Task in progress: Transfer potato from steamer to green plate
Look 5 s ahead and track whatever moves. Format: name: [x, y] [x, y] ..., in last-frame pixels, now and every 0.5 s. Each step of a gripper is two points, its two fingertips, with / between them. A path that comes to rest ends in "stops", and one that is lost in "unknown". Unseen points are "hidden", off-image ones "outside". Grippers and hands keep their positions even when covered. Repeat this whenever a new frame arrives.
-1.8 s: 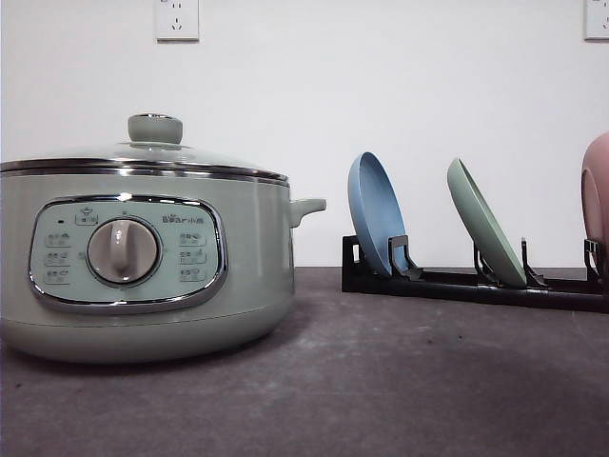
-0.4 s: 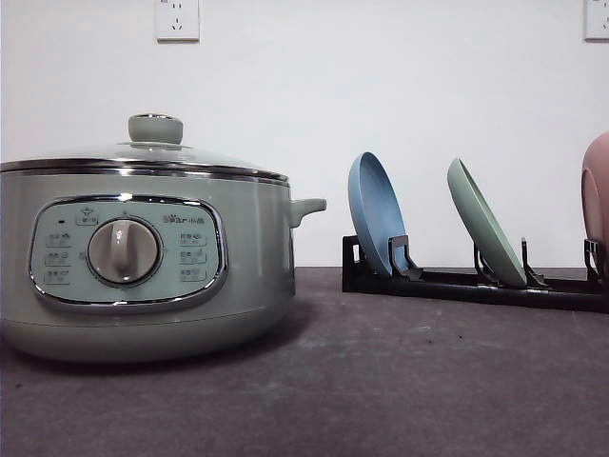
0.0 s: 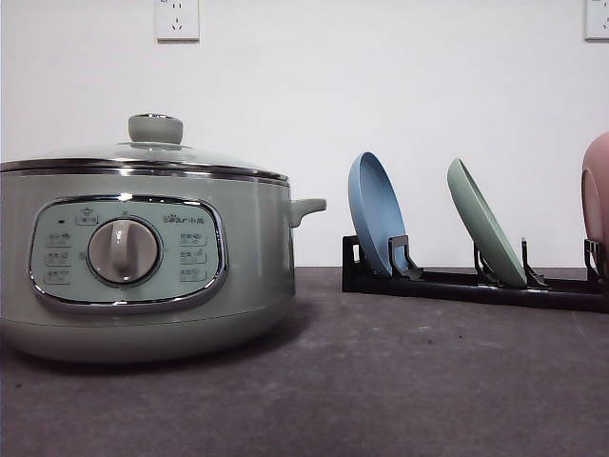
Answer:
green plate: [486, 224] [486, 224] [486, 224] [486, 224] [486, 224] [483, 201] [485, 132] [503, 46] [496, 90] [488, 232] [482, 304]
robot's right gripper: outside outside [486, 8]/[527, 34] [434, 111]/[469, 128] [432, 173]/[448, 181] [440, 175]/[440, 175] [437, 51]/[437, 52] outside [419, 56]/[419, 56] [409, 220]/[409, 220] [400, 328]/[400, 328]

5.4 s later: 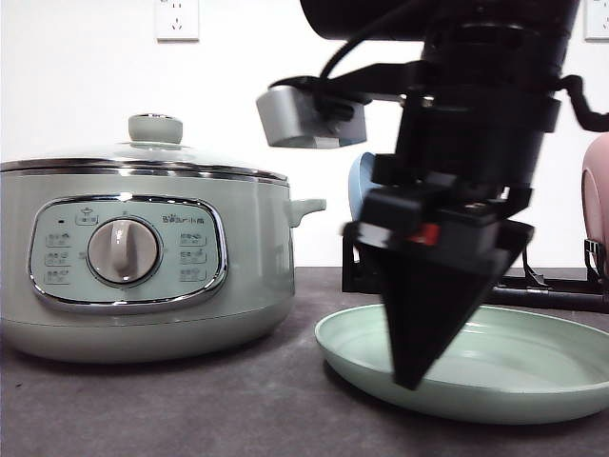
glass steamer lid: [146, 155] [146, 155] [146, 155] [146, 155] [146, 155] [146, 155] [146, 155] [146, 155] [145, 155] [116, 118] [46, 56]
robot's left gripper: [16, 4]/outside [16, 4]/outside [16, 4]/outside [18, 5]/outside [90, 1]/outside [161, 119]/[205, 101] [167, 170]/[211, 160] [175, 177]/[206, 171] [190, 173]/[190, 173] [177, 147]/[177, 147] [64, 54]/[64, 54]
robot's right gripper: [386, 392]/[413, 370] [327, 244]/[361, 239] outside/[293, 13] outside/[300, 4] outside/[304, 9] outside/[310, 15] outside/[310, 16] outside/[310, 16] outside/[311, 16] outside/[311, 16] outside/[314, 22]

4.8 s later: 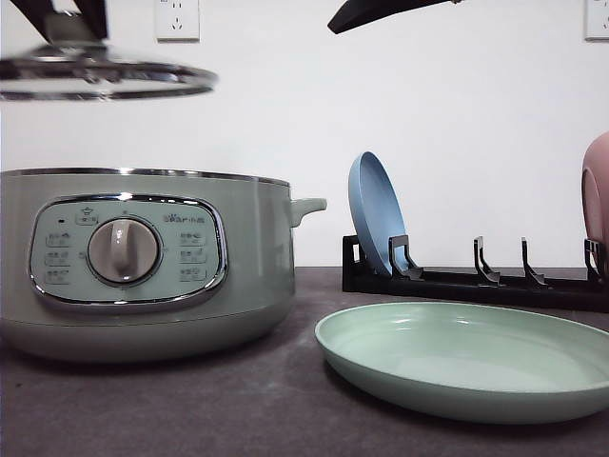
glass steamer lid: [73, 65] [5, 44] [3, 45] [2, 47] [2, 47] [2, 47] [2, 47] [6, 41] [21, 31] [61, 25] [83, 20]
orange-brown potato: hidden hidden hidden hidden hidden hidden hidden [258, 10] [413, 4] [477, 183] [465, 318]
robot's left gripper: [117, 78]/[117, 78] [5, 45]/[5, 45] outside outside outside outside outside [6, 44]/[6, 44] [45, 38]/[45, 38] [94, 28]/[94, 28] [116, 22]/[116, 22]
robot's right gripper: outside/[312, 18] outside/[320, 28] outside/[244, 41] [124, 129]/[168, 152] [114, 230]/[162, 237] [122, 246]/[151, 249] [128, 210]/[151, 215] [233, 2]/[247, 10] outside [441, 165]/[458, 173] [426, 298]/[454, 308]

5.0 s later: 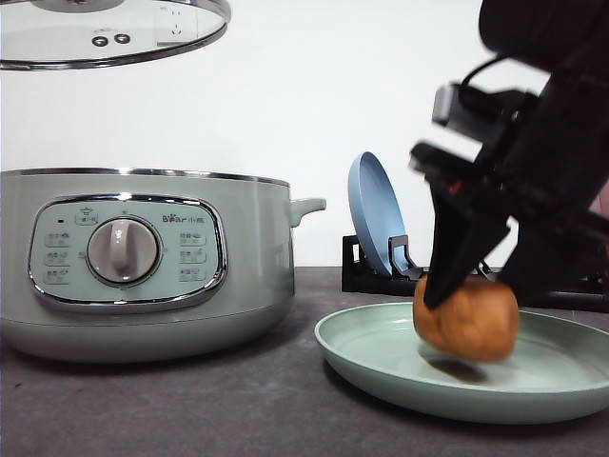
glass steamer lid: [83, 20] [109, 53] [128, 104] [138, 130] [145, 149] [147, 156] stops
orange-brown potato: [465, 318] [466, 331] stops
robot's left gripper: [116, 22]/[116, 22] [149, 49]/[149, 49] [180, 128]/[180, 128] [189, 162]/[189, 162] [190, 170]/[190, 170] [195, 173]/[195, 173] [177, 175]/[212, 171] [163, 47]/[197, 28] outside outside outside
robot's right gripper: [426, 298]/[454, 308] [414, 319]/[473, 338] [404, 200]/[458, 226] [417, 144]/[470, 174] [419, 146]/[472, 176] [420, 147]/[473, 176] [413, 143]/[465, 175] [389, 116]/[436, 162] [395, 120]/[395, 120] [388, 109]/[389, 110] [388, 109]/[389, 110]

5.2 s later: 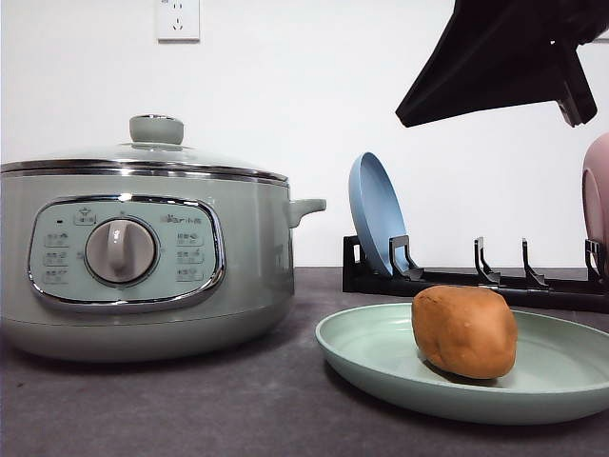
robot's right gripper: [388, 109]/[389, 110] [388, 109]/[389, 110] [388, 109]/[389, 110] [388, 109]/[389, 109] [388, 109]/[389, 109] [481, 5]/[481, 5] outside outside outside stops

